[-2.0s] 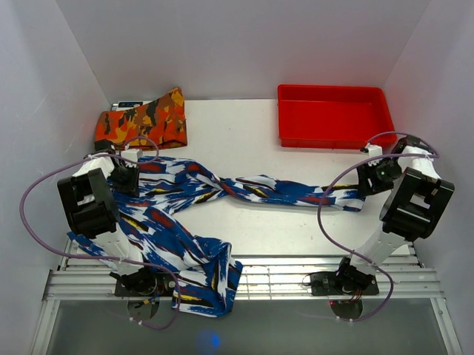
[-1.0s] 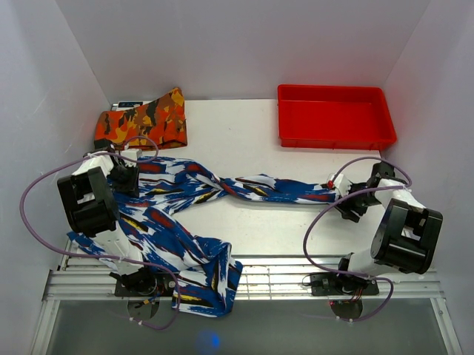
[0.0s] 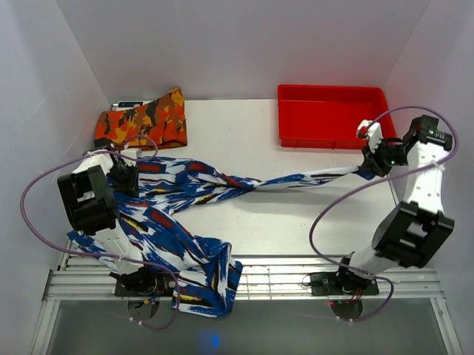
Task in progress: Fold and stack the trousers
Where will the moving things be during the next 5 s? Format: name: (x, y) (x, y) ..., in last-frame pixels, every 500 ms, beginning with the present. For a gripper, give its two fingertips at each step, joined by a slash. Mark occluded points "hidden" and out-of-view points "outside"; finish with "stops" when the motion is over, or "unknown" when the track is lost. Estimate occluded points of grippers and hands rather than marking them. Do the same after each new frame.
blue patterned trousers: (181, 220) (187, 218) (187, 218) (187, 218) (187, 218) (194, 211) (202, 208) (204, 208) (206, 206) (207, 204) (209, 201)
robot's left gripper: (133, 195)/(138, 195) (133, 194)/(144, 194) (137, 188)/(151, 188) (138, 190)/(152, 190) (140, 193)/(153, 192) (143, 199)/(148, 199) (143, 199)/(148, 199) (139, 192)/(149, 191) stops
robot's right gripper: (361, 169)/(361, 169) (356, 167)/(366, 165) (277, 204)/(275, 184) (247, 303)/(227, 287) (226, 303)/(224, 301) (281, 242)/(281, 242) (321, 213)/(311, 191) (327, 192)/(334, 171) (314, 224)/(326, 218) (332, 214)/(332, 214) (335, 181)/(340, 167)

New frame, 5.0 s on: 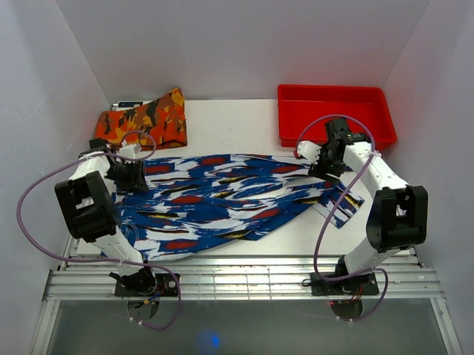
blue patterned trousers: (209, 201) (209, 201) (214, 203) (221, 202) (224, 201) stops
robot's left gripper: (139, 191)/(149, 191) (137, 192)/(148, 192) (131, 213)/(137, 213) (126, 203)/(127, 203) (116, 186)/(132, 186) (128, 180)/(141, 179) (129, 181)/(143, 180) (130, 183)/(143, 182) (131, 185)/(144, 184) (132, 189)/(145, 188) (132, 194)/(145, 194)
robot's right gripper: (331, 181)/(335, 166) (334, 215)/(339, 205) (360, 225)/(360, 225) (383, 236)/(383, 236) (386, 209)/(392, 190) (358, 181)/(366, 166) (354, 170)/(357, 164) (363, 165)/(363, 165) (354, 186)/(354, 186) (358, 196)/(358, 196) (371, 163)/(371, 163)

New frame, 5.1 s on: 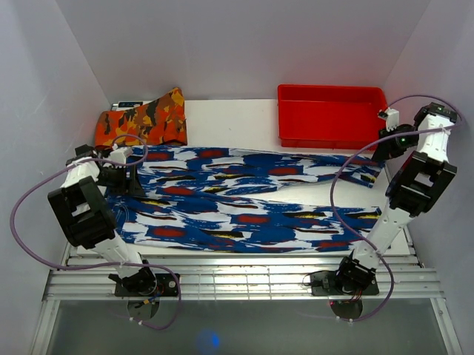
robot's left gripper: (132, 194)/(145, 194) (132, 194)/(145, 193) (131, 193)/(145, 192) (131, 192)/(145, 191) (130, 193)/(141, 192) (128, 194)/(137, 193) (121, 192)/(135, 191) (125, 208)/(137, 208) (117, 187)/(130, 188) (107, 141)/(119, 146) (121, 145)/(128, 152)
robot's right gripper: (371, 160)/(373, 160) (370, 164)/(390, 158) (353, 186)/(363, 179) (351, 186)/(361, 179) (362, 183)/(362, 183) (374, 193)/(381, 182) (367, 203)/(370, 198) (364, 231)/(366, 227) (370, 207)/(377, 199) (373, 164)/(384, 152) (370, 162)/(381, 151)

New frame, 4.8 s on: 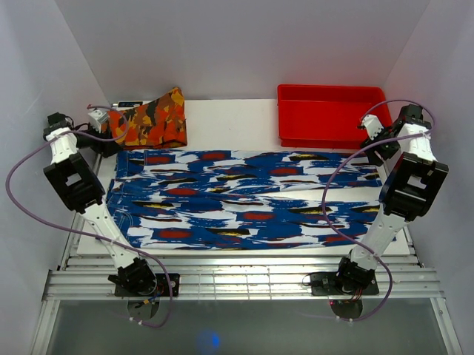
robot's left gripper: (114, 141)/(124, 148) (126, 153)/(131, 159) (131, 163)/(131, 163) (131, 167)/(131, 167) (130, 167)/(130, 167) (130, 168)/(130, 168) (130, 168)/(130, 168) (122, 160)/(122, 160) (104, 155)/(104, 155) (102, 141)/(102, 141) (100, 185)/(100, 185)
robot's right gripper: (371, 163)/(381, 152) (372, 158)/(383, 146) (353, 172)/(358, 165) (350, 190)/(350, 188) (360, 158)/(368, 143) (354, 170)/(360, 156) (354, 168)/(354, 166) (363, 156)/(363, 155) (374, 153)/(374, 153) (376, 131)/(376, 131) (393, 183)/(393, 183)

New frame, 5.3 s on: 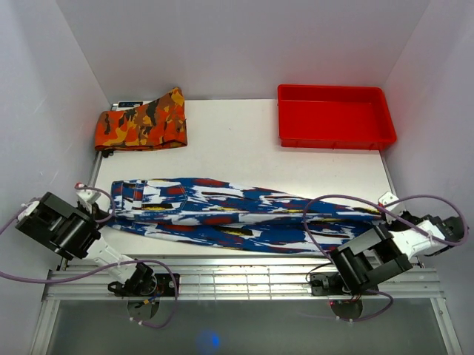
blue patterned trousers: (232, 217) (232, 220) (232, 220) (230, 218) (225, 212) (218, 203) stops
robot's left gripper: (113, 216)/(113, 216) (89, 216)/(97, 222) (109, 187)/(118, 196) (134, 216)/(140, 216) (128, 212)/(136, 209) (130, 181)/(139, 188) (198, 214)/(200, 224) (209, 215)/(211, 225) (212, 221)/(212, 223) (210, 223)/(210, 223) (206, 226)/(206, 226)
robot's right gripper: (388, 219)/(389, 219) (395, 241)/(419, 227) (378, 235)/(398, 217) (356, 229)/(364, 217) (342, 207)/(353, 196) (356, 203)/(365, 187) (350, 231)/(355, 214) (353, 229)/(356, 216) (355, 221)/(355, 219) (356, 218)/(356, 218) (359, 213)/(360, 213)

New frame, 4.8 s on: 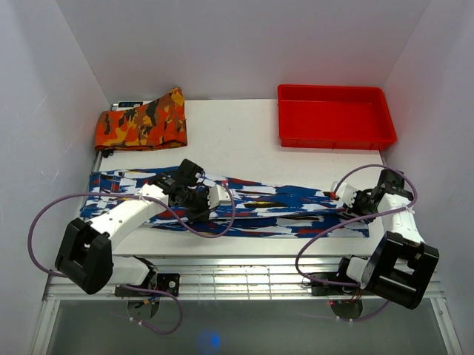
robot's left gripper: (208, 220)/(208, 220) (205, 232)/(206, 239) (207, 219)/(209, 231) (202, 213)/(207, 224) (200, 214)/(206, 223) (195, 206)/(203, 212) (140, 173)/(151, 174) (139, 196)/(149, 196) (168, 190)/(175, 195) (178, 199)/(184, 203) (176, 201)/(184, 204)
robot's right gripper: (358, 212)/(358, 212) (360, 229)/(364, 210) (381, 197)/(394, 180) (356, 222)/(370, 221) (362, 221)/(363, 221) (369, 206)/(369, 206) (355, 205)/(370, 197) (336, 222)/(346, 216) (345, 194)/(354, 187) (359, 208)/(361, 196) (361, 200)/(361, 196)

